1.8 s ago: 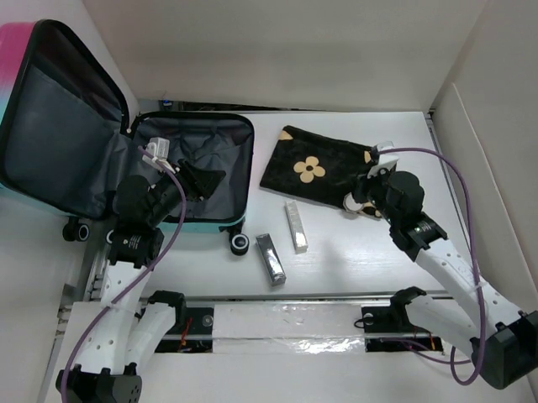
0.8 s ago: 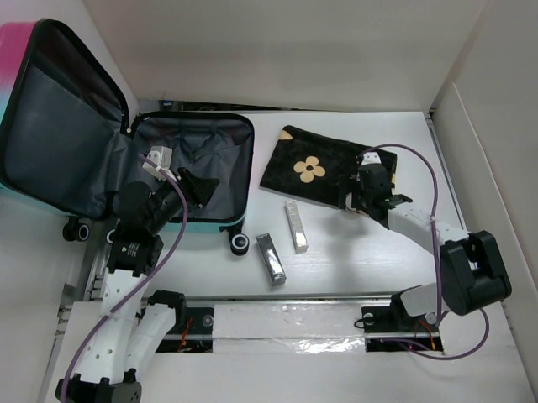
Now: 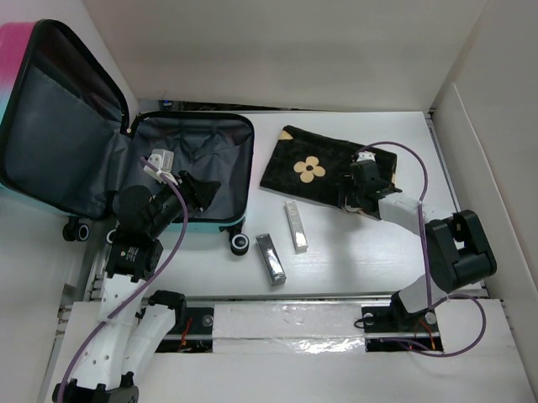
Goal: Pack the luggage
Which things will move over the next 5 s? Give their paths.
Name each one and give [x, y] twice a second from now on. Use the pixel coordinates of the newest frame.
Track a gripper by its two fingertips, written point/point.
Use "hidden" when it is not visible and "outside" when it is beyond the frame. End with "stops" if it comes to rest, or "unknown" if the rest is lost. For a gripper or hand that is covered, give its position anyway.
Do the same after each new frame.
small round white jar: [354, 202] [348, 196] [229, 175] [204, 182] [198, 183] [198, 183] [194, 175] [192, 172] [192, 172] [192, 162] [192, 160]
slim white box: [296, 227] [296, 227] [296, 227] [296, 227] [284, 208] [202, 174] hidden hidden hidden hidden [150, 195]
slim glossy black box: [271, 259] [271, 259] [271, 259] [271, 259] [271, 259] [271, 260] [269, 261] [274, 259] [228, 212] [203, 172] [201, 168]
robot's left gripper: [208, 180]/[218, 181] [207, 180]/[218, 182] [195, 179]/[205, 179] [195, 179]/[202, 179] [197, 179]/[204, 179] [196, 179]/[203, 179] [196, 179]/[203, 179] [196, 179]/[203, 179] [195, 179]/[203, 179] [194, 177]/[204, 177] [271, 172]/[274, 172]
robot's right gripper: [343, 198]/[363, 198] [333, 191]/[352, 189] [217, 173]/[238, 160] [278, 215]/[299, 206] [290, 221]/[296, 218] [235, 174]/[259, 159] [265, 252]/[285, 234] [261, 262]/[277, 248] [224, 192]/[245, 174] [313, 175]/[313, 175] [382, 176]/[401, 184]

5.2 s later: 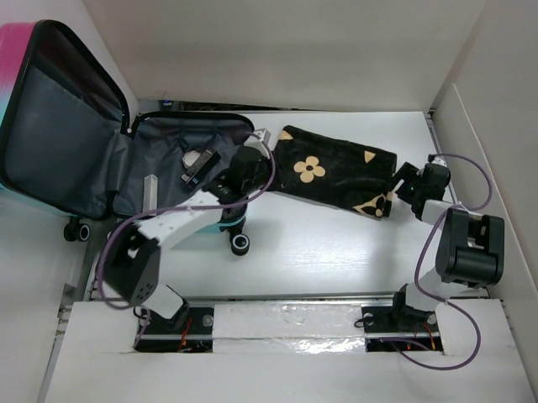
black towel with flower print: [330, 171] [331, 171] [352, 181] [353, 181] [354, 181] [336, 172] [265, 158] [180, 171] [173, 175] stops
robot's left gripper: [284, 176]/[290, 176] [280, 188]/[299, 187] [273, 190]/[293, 187] [276, 193]/[296, 186] [288, 185]/[291, 184] [302, 143]/[305, 142] [172, 104]/[175, 103] [117, 138]/[119, 137] [110, 161]/[132, 139] [112, 141]/[115, 138] [75, 240]/[87, 215]
robot's right gripper: [386, 182]/[402, 192] [383, 191]/[383, 191] [399, 193]/[413, 208] [388, 182]/[410, 190] [378, 177]/[401, 179] [371, 178]/[394, 175] [371, 179]/[395, 175] [369, 181]/[394, 176] [362, 185]/[363, 184] [313, 194]/[314, 193] [314, 201]/[324, 191]

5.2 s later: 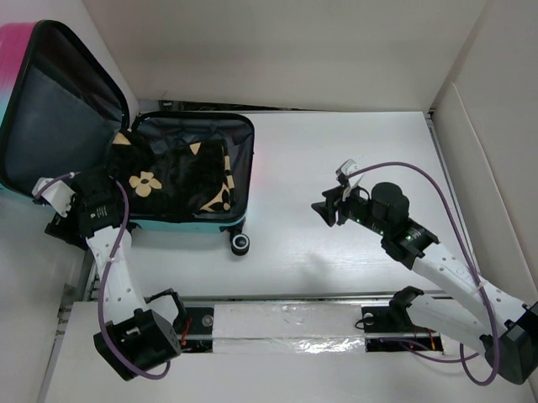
pink and teal suitcase: [122, 143] [121, 142] [145, 146] [172, 154] [182, 160] [182, 160] [185, 161] [199, 163] [254, 171] [284, 176] [277, 175]
robot's left gripper: [67, 241]/[79, 216] [51, 206]/[55, 198] [108, 181]/[111, 179] [203, 179]/[224, 183] [249, 193]/[264, 200] [121, 119]/[128, 113] [87, 149]/[93, 143] [117, 168]/[122, 162] [187, 185]/[193, 180] [201, 201]/[205, 196] [226, 220]/[227, 219]
robot's right gripper: [310, 205]/[320, 194] [305, 208]/[315, 197] [307, 207]/[317, 197] [313, 202]/[321, 195] [322, 192]/[322, 192] [322, 193]/[322, 193] [319, 195]/[319, 195] [325, 191]/[325, 191] [361, 180]/[361, 180] [367, 172]/[376, 172] [324, 134]/[330, 134]

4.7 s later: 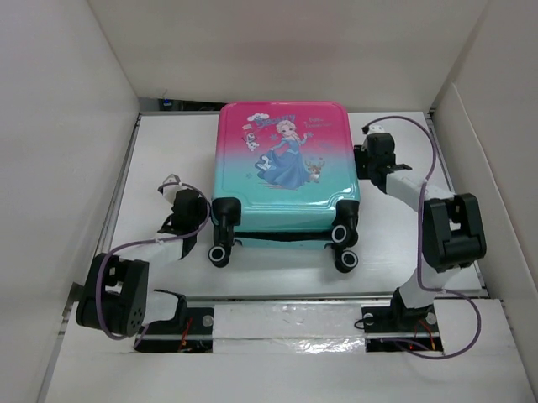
pink and teal suitcase: [287, 177] [269, 172] [262, 170] [262, 170] [262, 170] [262, 170] [256, 170] [263, 170] [265, 175] [269, 176] [274, 175]
robot's left gripper: [206, 204]/[208, 202] [240, 240]/[242, 239] [212, 230]/[229, 224] [211, 164]/[214, 162] [191, 101]/[195, 98] [180, 148]/[183, 144] [194, 172]/[195, 169] [202, 209]/[204, 206] [216, 236]/[218, 233] [228, 236]/[229, 235] [248, 248]/[250, 247]
robot's right gripper: [350, 169]/[358, 169] [304, 117]/[318, 115] [339, 91]/[362, 90] [345, 153]/[345, 153] [347, 199]/[347, 199] [334, 202]/[334, 202] [328, 181]/[328, 181] [310, 134]/[310, 134] [304, 117]/[313, 114] [334, 128]/[334, 128] [371, 187]/[371, 187]

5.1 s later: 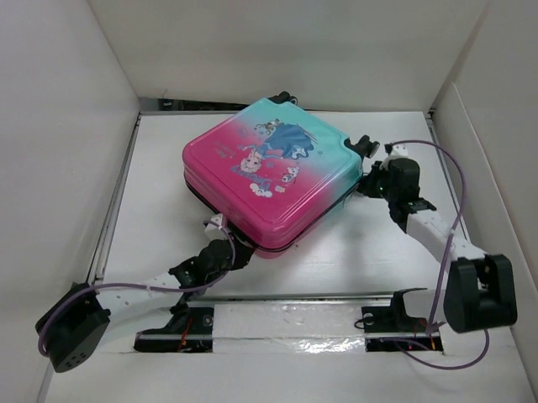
pink and teal suitcase: [275, 175] [270, 162] [272, 162] [272, 162] [272, 162] [272, 162] [275, 162] [275, 165] [276, 170] [275, 170] [287, 167]
robot's left gripper: [251, 248]/[252, 247] [278, 240]/[279, 239] [282, 231]/[286, 231] [276, 237]/[281, 238] [277, 238]/[282, 238] [281, 229]/[285, 230] [290, 228]/[294, 229] [256, 215]/[276, 215] [181, 164]/[188, 155] [189, 165]/[193, 158] [207, 176]/[212, 168]
robot's right gripper: [361, 180]/[361, 180] [353, 141]/[356, 141] [333, 213]/[333, 213] [314, 231]/[322, 226] [310, 219]/[318, 213] [309, 218]/[309, 218] [302, 241]/[302, 241] [295, 244]/[295, 244] [294, 250]/[294, 250] [297, 250]/[297, 250] [319, 240]/[319, 240]

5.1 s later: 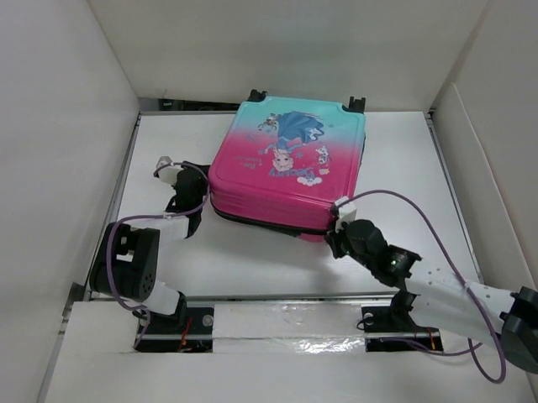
pink and teal suitcase: [289, 167] [330, 168] [327, 172] [351, 168] [356, 160] [355, 162] stops
robot's left gripper: [208, 176]/[213, 168] [248, 193]/[256, 188] [242, 199]/[249, 193] [231, 200]/[250, 188] [253, 131]/[272, 116] [267, 124]/[285, 109] [270, 112]/[272, 108] [251, 90]/[252, 89] [259, 128]/[276, 115] [277, 124]/[288, 110] [279, 123]/[284, 108]
robot's right gripper: [321, 237]/[321, 237] [285, 241]/[285, 241] [259, 249]/[259, 249] [327, 246]/[327, 246] [328, 242]/[328, 242] [325, 245]/[325, 245] stops

